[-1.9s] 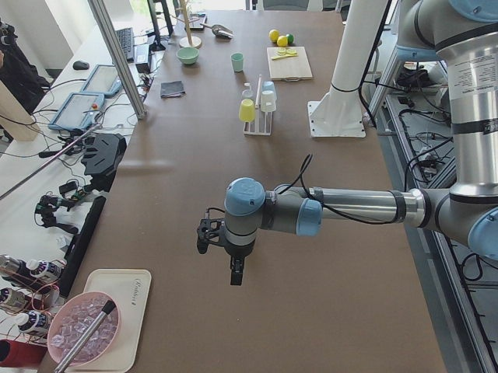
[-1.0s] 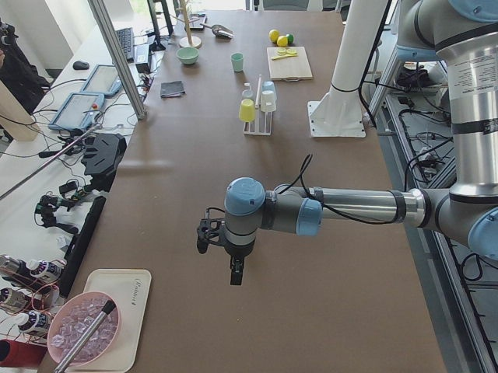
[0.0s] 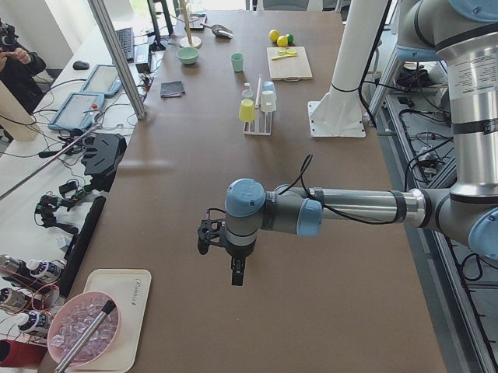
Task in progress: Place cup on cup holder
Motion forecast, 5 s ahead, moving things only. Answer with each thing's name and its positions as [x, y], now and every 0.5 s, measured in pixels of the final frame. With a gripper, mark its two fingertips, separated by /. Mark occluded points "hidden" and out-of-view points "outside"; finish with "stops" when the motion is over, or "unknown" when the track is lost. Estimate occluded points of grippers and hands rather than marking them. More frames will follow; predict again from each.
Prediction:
robot's left gripper: [236, 281]/[238, 253] [236, 280]/[238, 252] [237, 282]/[239, 254] [239, 285]/[240, 256] [220, 261]/[221, 235] [203, 234]/[207, 211] [200, 224]/[205, 204] [200, 225]/[206, 207] [203, 228]/[208, 210] [207, 227]/[210, 207] [210, 226]/[212, 206]
robot's right gripper: [255, 12]/[256, 6] [256, 13]/[257, 7] [251, 12]/[252, 7] [246, 14]/[245, 9] [237, 23]/[235, 17] [233, 34]/[230, 26] [228, 43]/[224, 35] [224, 56]/[218, 47] [230, 65]/[222, 57] [236, 68]/[225, 61] [240, 68]/[228, 64]

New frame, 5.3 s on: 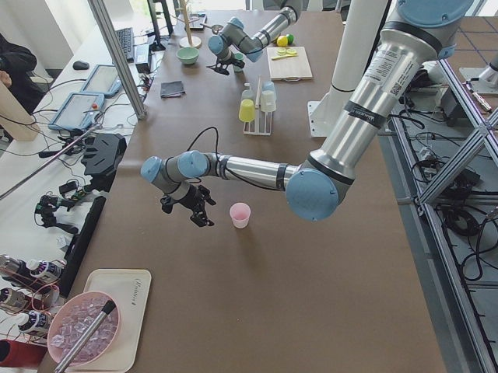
green cup: [237, 62] [237, 62] [237, 62] [237, 62] [238, 62] [238, 60] [238, 53] [238, 47] [237, 42] [237, 39] [237, 37]
robot's left gripper: [213, 225]/[215, 206] [219, 219]/[221, 201] [224, 220]/[228, 201] [228, 223]/[234, 204] [229, 226]/[235, 207] [231, 226]/[238, 207] [234, 226]/[241, 207] [237, 227]/[243, 208] [238, 227]/[245, 209] [238, 228]/[245, 211] [241, 226]/[246, 213]
robot's right gripper: [242, 68]/[229, 64] [244, 68]/[231, 65] [246, 67]/[233, 64] [248, 67]/[235, 64] [249, 66]/[236, 63] [247, 65]/[237, 62] [246, 61]/[237, 59] [245, 54]/[235, 51] [244, 45]/[235, 41] [246, 44]/[236, 41] [248, 42]/[238, 39]

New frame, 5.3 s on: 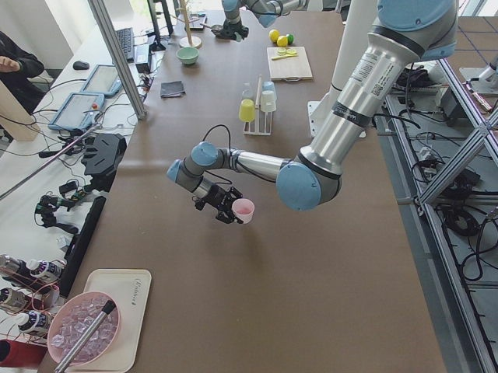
pink cup: [243, 211] [229, 206] [216, 201] [202, 194] [188, 186] hidden hidden hidden hidden [243, 82] [258, 70]
green cup: [237, 35] [234, 40] [230, 44] [228, 48] [228, 52] [230, 56] [231, 59] [233, 63] [234, 69] [236, 75] [239, 80]
robot's left gripper: [243, 223]/[248, 209] [236, 219]/[241, 205] [218, 216]/[225, 202] [194, 208]/[205, 196] [176, 191]/[188, 181] [177, 157]/[187, 147] [194, 130]/[204, 120] [210, 114]/[221, 105] [219, 92]/[232, 83] [222, 81]/[235, 72] [236, 77]/[249, 68]
robot's right gripper: [243, 39]/[233, 36] [239, 41]/[228, 38] [235, 48]/[225, 45] [234, 54]/[223, 51] [234, 58]/[224, 55] [234, 59]/[224, 56] [235, 61]/[225, 59] [233, 68]/[224, 66] [230, 74]/[222, 72] [235, 84]/[226, 81] [241, 88]/[232, 86]

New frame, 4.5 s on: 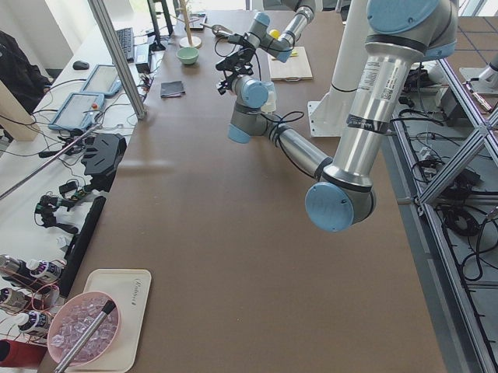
pink cup: [243, 82] [258, 70] [263, 74] [264, 80] [265, 82] [266, 84] [265, 85] [263, 86] [261, 87] stops
green cup: [236, 75] [239, 80] [241, 82] [242, 82] [243, 82] [243, 82] [244, 82] [246, 84] [247, 88] stops
robot's left gripper: [222, 81]/[235, 72] [236, 77]/[249, 68] [251, 79]/[263, 72] [255, 85]/[266, 78] [254, 84]/[265, 76] [259, 87]/[269, 80] [258, 90]/[267, 82] [255, 89]/[264, 82] [254, 90]/[263, 83] stops
robot's right gripper: [235, 84]/[226, 81] [241, 88]/[232, 86] [242, 88]/[233, 85] [243, 87]/[234, 85] [245, 88]/[235, 86] [246, 89]/[236, 86] [247, 88]/[238, 86] [249, 86]/[238, 84] [251, 86]/[238, 83] [249, 86]/[236, 82] [244, 74]/[232, 71]

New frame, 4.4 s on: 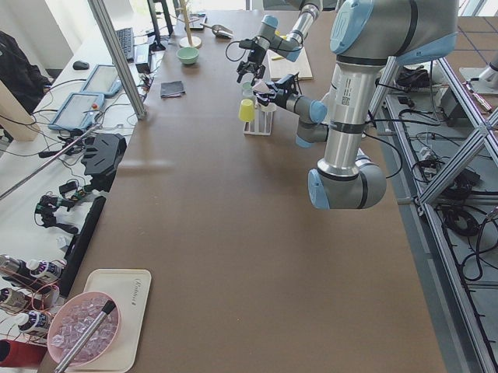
pink cup: [261, 89] [262, 90] [262, 91] [263, 94] [265, 101] [267, 109] hidden hidden hidden hidden hidden
robot's left gripper: [253, 92]/[263, 85] [254, 93]/[263, 86] [254, 94]/[263, 87] [254, 96]/[264, 88] [253, 93]/[266, 84] [238, 89]/[252, 82] [212, 98]/[227, 91] [186, 117]/[200, 108] [189, 145]/[201, 134] [203, 178]/[214, 166] [218, 223]/[223, 205]
robot's right gripper: [250, 86]/[237, 83] [246, 79]/[234, 75] [236, 64]/[228, 60] [222, 44]/[218, 37] [219, 16]/[220, 10] [237, 3]/outside [249, 6]/[251, 0] stops

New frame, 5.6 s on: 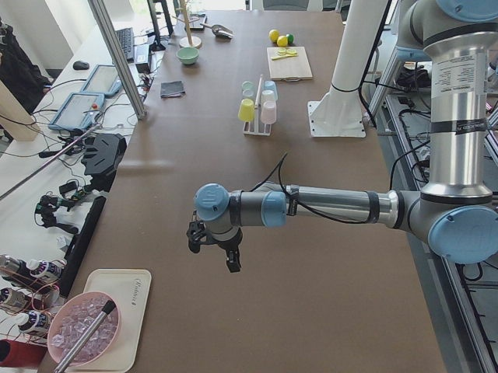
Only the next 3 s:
robot's left gripper: [237, 267]/[236, 240] [238, 279]/[235, 250] [237, 272]/[234, 243] [239, 276]/[237, 247] [242, 282]/[239, 253] stops

